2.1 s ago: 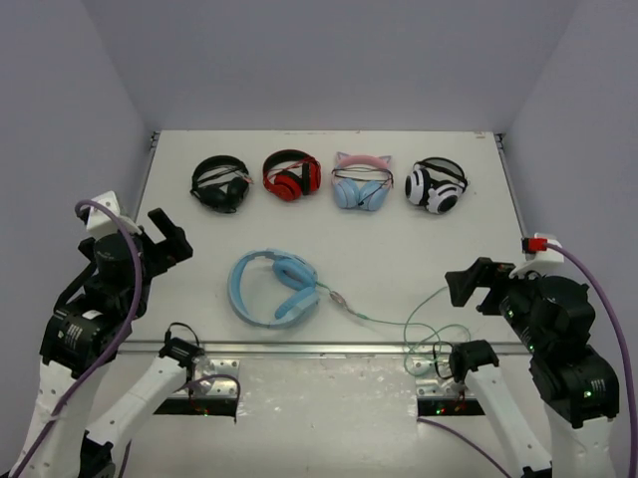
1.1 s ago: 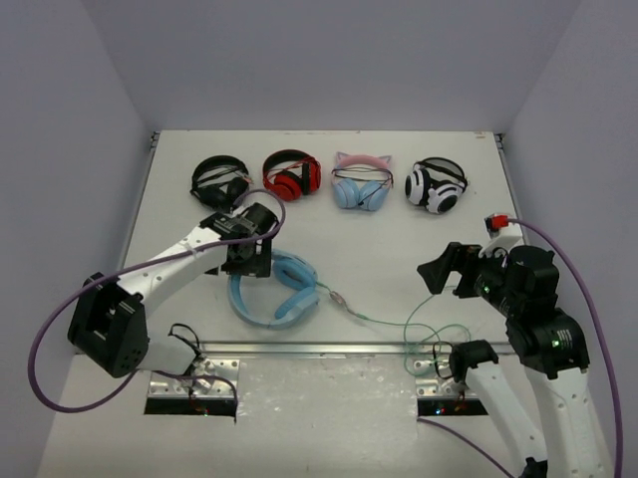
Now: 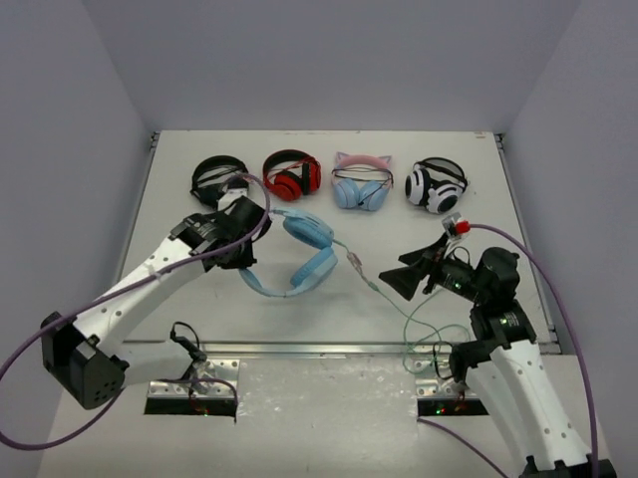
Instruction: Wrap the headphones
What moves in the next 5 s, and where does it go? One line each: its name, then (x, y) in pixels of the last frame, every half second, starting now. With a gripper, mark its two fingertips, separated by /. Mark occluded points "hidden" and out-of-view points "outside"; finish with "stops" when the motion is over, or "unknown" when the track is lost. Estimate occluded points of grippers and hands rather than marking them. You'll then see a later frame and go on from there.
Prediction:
light blue headphones with green cable: (290, 252) (275, 222) (268, 214) (285, 229) (302, 242) (339, 275) (345, 286) (343, 291) (348, 265) (335, 199) (313, 150)
robot's left gripper: (238, 262)/(241, 262) (217, 234)/(219, 234) (201, 218)/(204, 217) (236, 227)/(238, 227) (244, 231)/(246, 231) (301, 254)/(302, 256) (307, 255)/(309, 256) (309, 256)/(311, 258) (315, 232)/(317, 234) (272, 184)/(275, 184) (243, 151)/(246, 150)
robot's right gripper: (380, 273)/(397, 257) (351, 294)/(358, 275) (368, 283)/(368, 283) (391, 229)/(391, 229) (405, 220)/(405, 220) (365, 223)/(365, 223) (355, 231)/(355, 231) (343, 243)/(347, 235) (322, 254)/(327, 238) (305, 257)/(305, 256) (319, 286)/(319, 286)

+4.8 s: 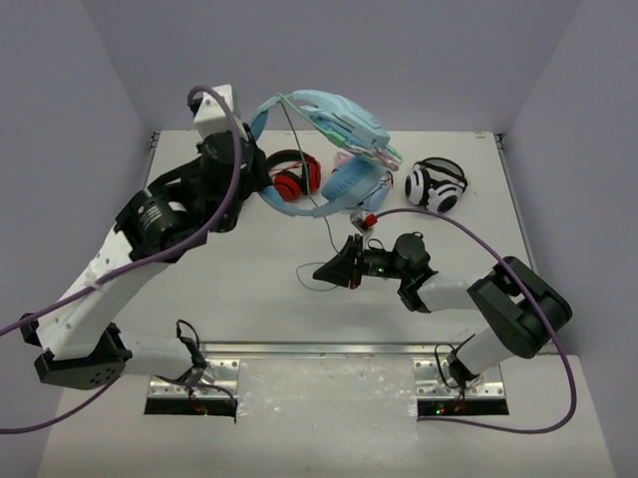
light blue headphones with green cable: (322, 151) (301, 149) (295, 156) (295, 201) (318, 250) (332, 265) (321, 266) (325, 228) (317, 172) (306, 139) (288, 156)
robot's left gripper: (254, 154)/(257, 154) (233, 161)/(235, 160) (230, 171)/(233, 170) (241, 207)/(243, 207) (271, 240)/(273, 240) (294, 243)/(296, 244) (280, 240)/(284, 242) (277, 198)/(280, 199) (243, 159)/(246, 159) (238, 147)/(242, 146) (225, 164)/(228, 163)
robot's right gripper: (312, 274)/(312, 274) (314, 293)/(314, 293) (301, 305)/(301, 305) (310, 264)/(310, 264) (349, 211)/(349, 211) (354, 205)/(354, 205) (339, 219)/(339, 218) (320, 229)/(321, 226) (307, 257)/(307, 257) (301, 285)/(301, 285) (299, 291)/(299, 291)

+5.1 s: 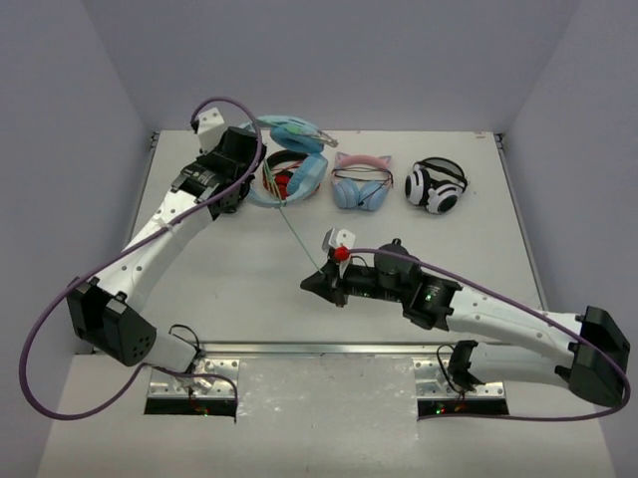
light blue headphones with green cable: (284, 159) (295, 226) (321, 272) (330, 269) (325, 274) (325, 274) (314, 257) (299, 248) (289, 254) (263, 249) (236, 248)
robot's left gripper: (227, 173)/(230, 172) (254, 222)/(256, 222) (286, 256)/(288, 257) (294, 248)/(296, 249) (287, 251)/(289, 252) (288, 249)/(290, 250) (277, 236)/(279, 236) (268, 232)/(270, 233) (263, 230)/(264, 232) (249, 221)/(251, 222) (219, 223)/(221, 225)
robot's right gripper: (300, 286)/(300, 286) (318, 250)/(318, 250) (327, 235)/(327, 235) (336, 222)/(337, 221) (346, 216)/(347, 214) (349, 225)/(353, 220) (353, 230)/(366, 217) (369, 225)/(397, 215) (368, 223)/(395, 214) (361, 235)/(384, 224) (356, 269)/(376, 258)

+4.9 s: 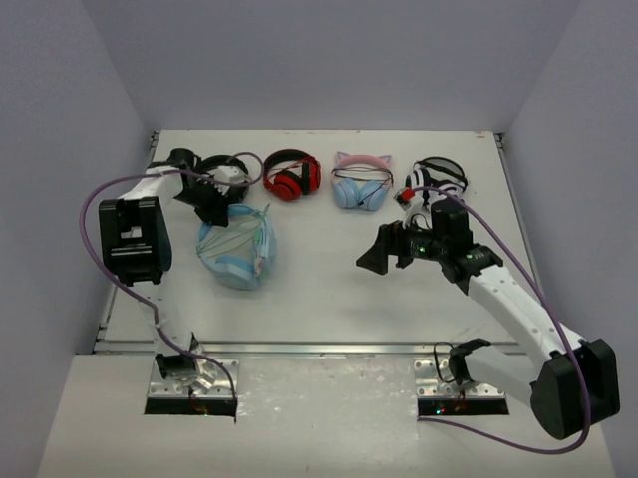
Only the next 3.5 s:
light blue headphones with green cable: (237, 248) (230, 246) (224, 243) stops
robot's left gripper: (226, 224)/(227, 225) (209, 228)/(210, 229) (200, 224)/(201, 225) (196, 224)/(199, 227) (190, 225)/(198, 233) (178, 217)/(198, 229) (148, 190)/(185, 195) (120, 237)/(155, 212)
robot's right gripper: (357, 262)/(377, 250) (353, 268)/(370, 254) (350, 272)/(366, 258) (350, 272)/(367, 257) (350, 271)/(366, 256) (349, 275)/(364, 259) (349, 275)/(365, 260) (398, 248)/(432, 241)

